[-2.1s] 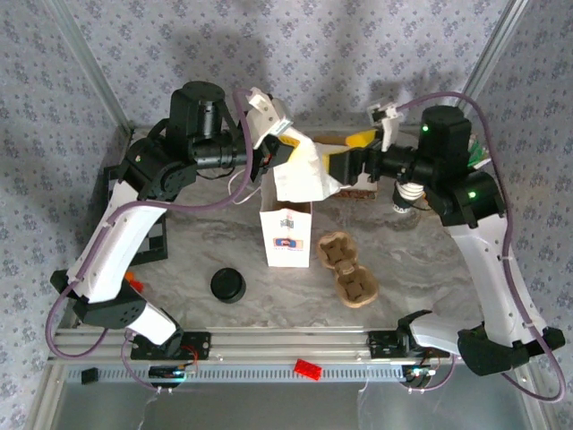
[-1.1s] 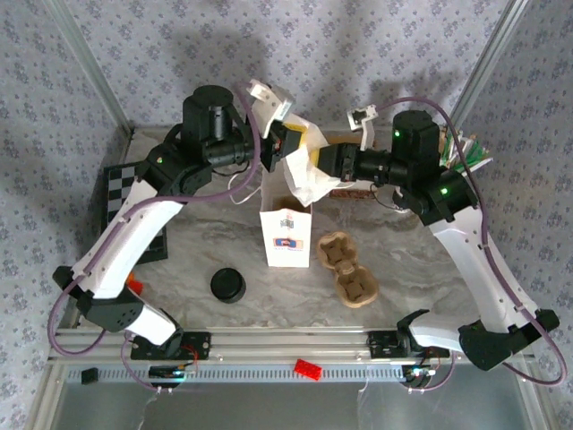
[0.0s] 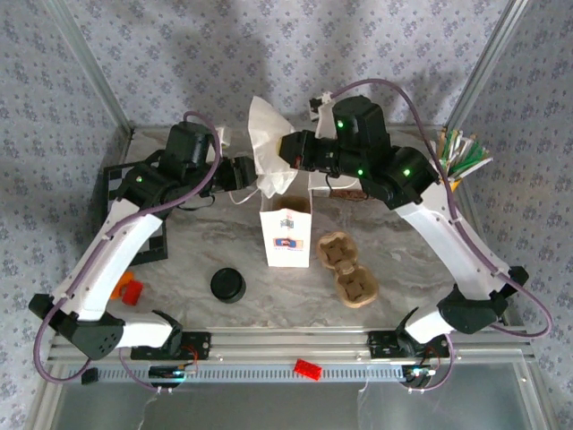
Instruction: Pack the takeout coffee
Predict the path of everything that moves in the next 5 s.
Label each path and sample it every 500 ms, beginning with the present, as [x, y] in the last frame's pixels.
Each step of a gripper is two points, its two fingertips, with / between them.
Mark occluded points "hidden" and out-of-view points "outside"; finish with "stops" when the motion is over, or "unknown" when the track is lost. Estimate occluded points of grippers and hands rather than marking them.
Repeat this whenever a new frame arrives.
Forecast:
white paper napkin: [272, 148] [281, 160] [280, 170] [284, 178] [289, 185] [292, 191] stops
white paper napkin: [345, 168] [345, 168] [345, 168] [345, 168] [345, 168] [345, 168] [345, 168] [345, 168] [346, 168] [347, 168] [365, 168]
robot's left gripper: [234, 173]/[252, 170] [234, 179]/[250, 174] [232, 179]/[248, 173] [231, 178]/[247, 173] [230, 175]/[247, 170] [222, 168]/[241, 168] [213, 165]/[234, 168] [212, 168]/[236, 172] [212, 168]/[236, 172] [213, 166]/[237, 170] [222, 158]/[247, 164]
robot's right gripper: [279, 147]/[279, 147] [288, 157]/[288, 158] [281, 175]/[289, 176] [284, 161]/[299, 161] [296, 153]/[314, 153] [369, 172]/[388, 185] [353, 180]/[369, 197] [348, 185]/[359, 198] [354, 190]/[355, 191] [359, 174]/[359, 175] [378, 147]/[378, 147]

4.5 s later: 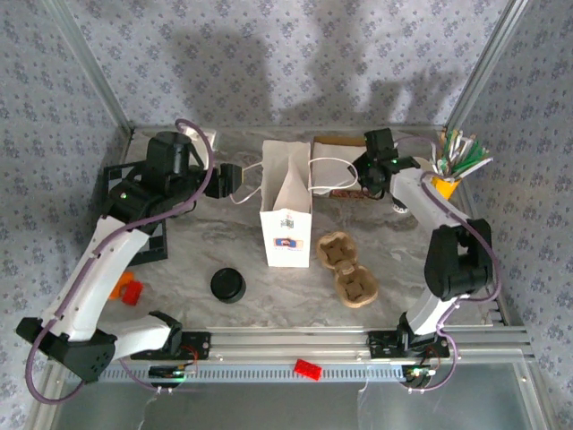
white paper napkin: [347, 168] [365, 168] [371, 153] [384, 154] [389, 150] [379, 157] [347, 179] [336, 175] [325, 161] [314, 147] [302, 151]
robot's left gripper: [213, 166]/[237, 170] [222, 158]/[247, 164] [276, 148]/[304, 163] [343, 139]/[368, 157] [358, 154]/[365, 161] [358, 160]/[358, 160] [329, 160]/[329, 160] [323, 170]/[323, 170] [315, 168]/[315, 168] [271, 124]/[291, 146] [215, 161]/[240, 162]
robot's right gripper: [359, 175]/[359, 175] [378, 147]/[378, 147] [389, 128]/[389, 128] [392, 130]/[392, 130] [392, 130]/[392, 130] [386, 126]/[395, 132] [357, 166]/[378, 157] [327, 196]/[342, 169] [326, 185]/[329, 179] [325, 153]/[326, 153] [299, 144]/[299, 144]

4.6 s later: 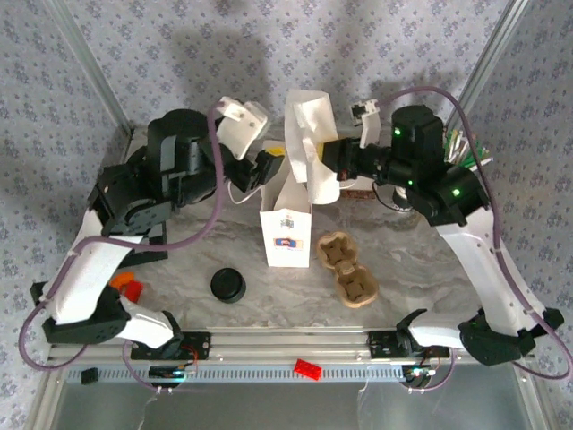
white paper napkin: [312, 144] [300, 153] [288, 162] [287, 172] [285, 179] [284, 180] [283, 182] stops
robot's left gripper: [253, 127]/[277, 148] [216, 167]/[240, 165] [216, 171]/[238, 166] [217, 171]/[238, 165] [215, 170]/[237, 164] [216, 170]/[237, 164] [216, 170]/[237, 164] [216, 170]/[237, 164] [216, 170]/[237, 164] [215, 169]/[236, 163] [178, 170]/[207, 160]
robot's right gripper: [319, 148]/[319, 148] [295, 149]/[296, 149] [284, 166]/[285, 166] [276, 165]/[294, 165] [285, 169]/[291, 168] [280, 168]/[298, 165] [282, 164]/[290, 162] [281, 165]/[289, 163] [276, 156]/[288, 154] [278, 165]/[290, 162] [301, 134]/[336, 131]

